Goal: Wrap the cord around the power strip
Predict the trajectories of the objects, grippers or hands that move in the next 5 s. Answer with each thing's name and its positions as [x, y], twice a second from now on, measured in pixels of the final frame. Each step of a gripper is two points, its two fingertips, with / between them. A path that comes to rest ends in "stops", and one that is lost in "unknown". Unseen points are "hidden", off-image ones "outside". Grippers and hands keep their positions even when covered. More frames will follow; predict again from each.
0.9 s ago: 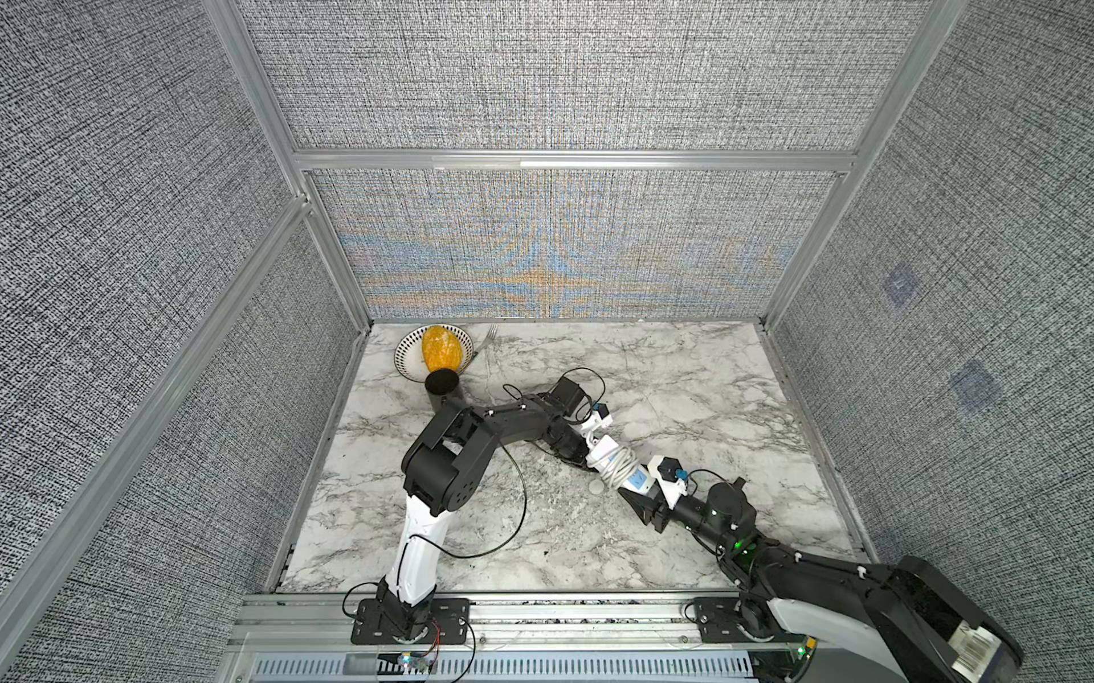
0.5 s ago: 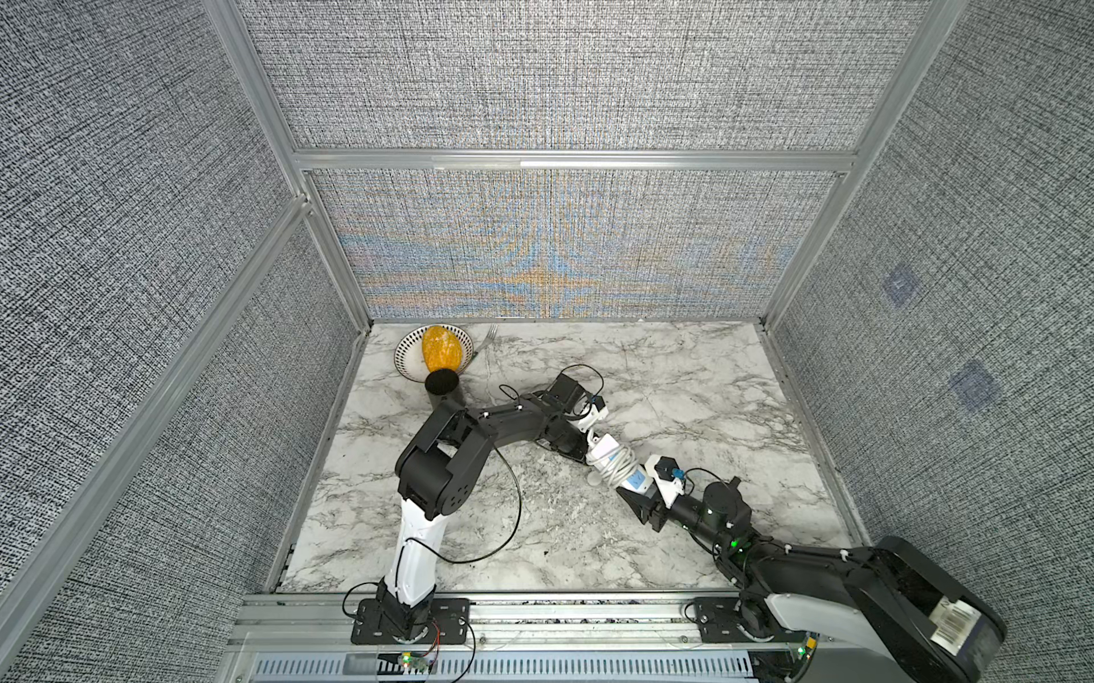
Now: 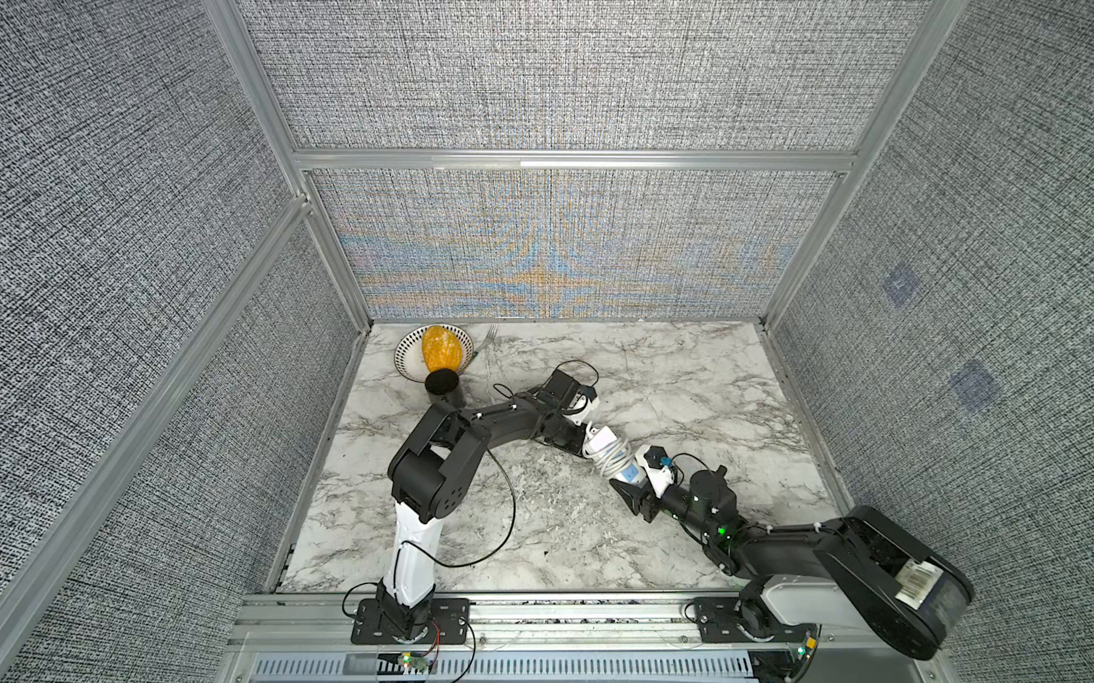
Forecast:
white power strip with cord: [615, 458] [614, 452] [615, 454] [615, 456] [619, 459] [629, 444] [620, 444] [608, 439] [597, 434] stops
robot's left gripper: [581, 446]/[600, 454] [579, 445]/[595, 453] [583, 433]/[599, 446] [590, 422]/[603, 434] [589, 430]/[598, 438] [586, 448]/[595, 455] [578, 453]/[588, 460] [566, 449]/[576, 456] [555, 446]/[573, 459] [536, 421]/[558, 435] [523, 417]/[545, 432]
robot's right gripper: [612, 480]/[628, 462] [610, 475]/[627, 458] [611, 477]/[628, 462] [612, 479]/[629, 464] [616, 482]/[632, 466] [623, 464]/[641, 451] [614, 463]/[634, 454] [599, 455]/[619, 446] [589, 447]/[609, 438] [590, 452]/[611, 442] [588, 463]/[622, 445]

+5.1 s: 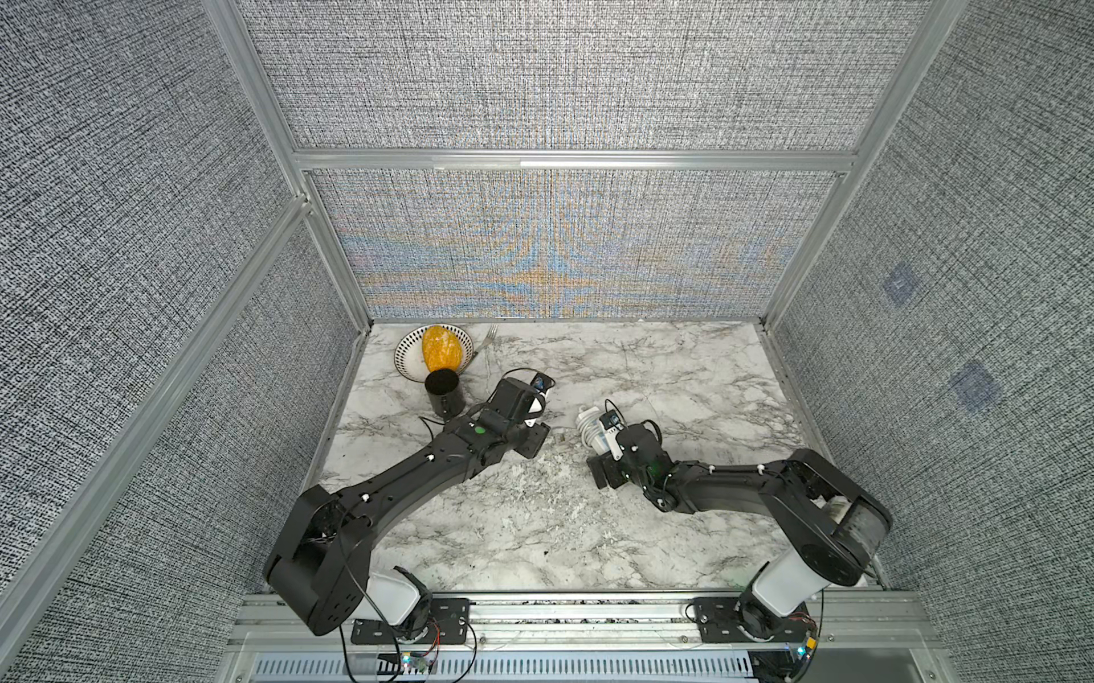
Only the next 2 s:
robot's left gripper: [520, 417]/[543, 431] [460, 409]/[505, 419] [402, 412]/[446, 409] stops
robot's right gripper: [589, 462]/[623, 443] [618, 450]/[658, 433] [700, 420]/[746, 423] [695, 427]/[739, 426] [690, 413]/[732, 408]

